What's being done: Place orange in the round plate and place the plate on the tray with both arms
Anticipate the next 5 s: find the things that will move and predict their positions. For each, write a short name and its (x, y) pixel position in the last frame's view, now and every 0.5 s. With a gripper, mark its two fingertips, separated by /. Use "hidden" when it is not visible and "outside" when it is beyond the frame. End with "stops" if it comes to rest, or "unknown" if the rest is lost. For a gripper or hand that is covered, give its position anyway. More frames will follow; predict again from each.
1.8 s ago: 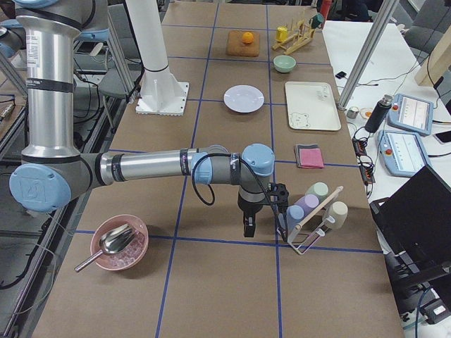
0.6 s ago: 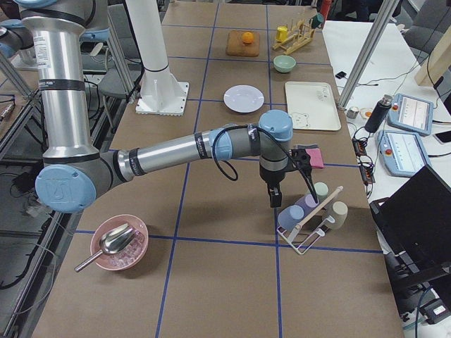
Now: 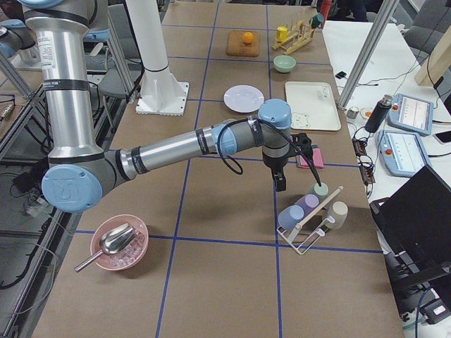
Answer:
orange: (247, 38) (247, 38) (247, 38) (247, 38) (247, 38) (247, 38) (247, 45) (247, 55) (247, 65) (244, 84) (244, 96)
robot's left gripper: outside (270, 11)/(268, 17) (258, 27)/(256, 34) (250, 33)/(248, 40) (248, 35)/(245, 42) (247, 37)/(245, 43) (248, 34)/(246, 40) (252, 38)/(251, 44) (245, 60)/(246, 68) (241, 82)/(242, 90) (243, 94)/(244, 103)
robot's right gripper: (273, 168)/(279, 190) (270, 158)/(274, 178) (266, 160)/(270, 179) (265, 160)/(269, 180) (265, 161)/(269, 180) (265, 161)/(269, 181) (265, 161)/(269, 180) (264, 159)/(268, 178) (264, 155)/(268, 174) stops

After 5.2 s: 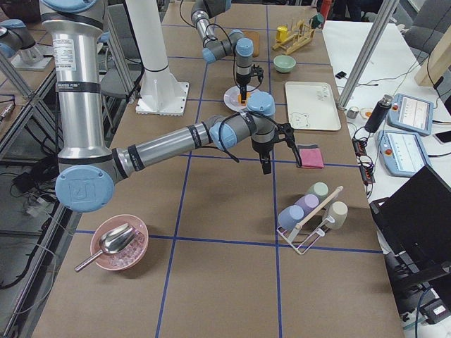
robot's left gripper: (243, 95)/(243, 104) (245, 82)/(245, 92) (262, 32)/(260, 41) outside/(272, 1) outside outside outside stops
robot's right gripper: (262, 154)/(266, 173) (260, 145)/(263, 164) (255, 120)/(254, 139) (244, 103)/(238, 120) (227, 93)/(221, 109) (218, 93)/(212, 108) (220, 98)/(214, 110) (232, 99)/(226, 111) (233, 102)/(228, 112) (234, 101)/(230, 110) (236, 102)/(233, 109)

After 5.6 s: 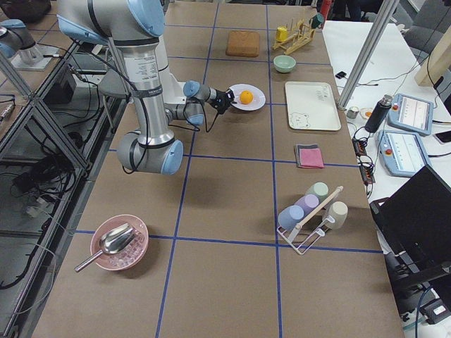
orange: (246, 97) (259, 94) (273, 90) (286, 86) (307, 92) (314, 98) (313, 100) (314, 101) hidden hidden (314, 101)
white round plate: (246, 97) (259, 93) (271, 89) (284, 85) (303, 92) (309, 97) (308, 100) stops
robot's right gripper: (236, 103)/(235, 105) (238, 98)/(238, 99) (246, 91)/(245, 92) (272, 89)/(271, 90) (294, 94)/(293, 95) (299, 99)/(298, 100) (296, 95)/(292, 103) (292, 94)/(287, 108) (305, 111)/(305, 126) (313, 143)/(319, 161) (289, 190)/(296, 213)

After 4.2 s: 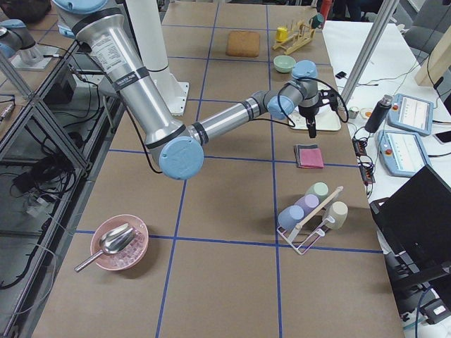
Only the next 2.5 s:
robot's right gripper: (310, 122)/(313, 138) (309, 160)/(317, 180) (275, 201)/(280, 225) (259, 209)/(263, 234) stops

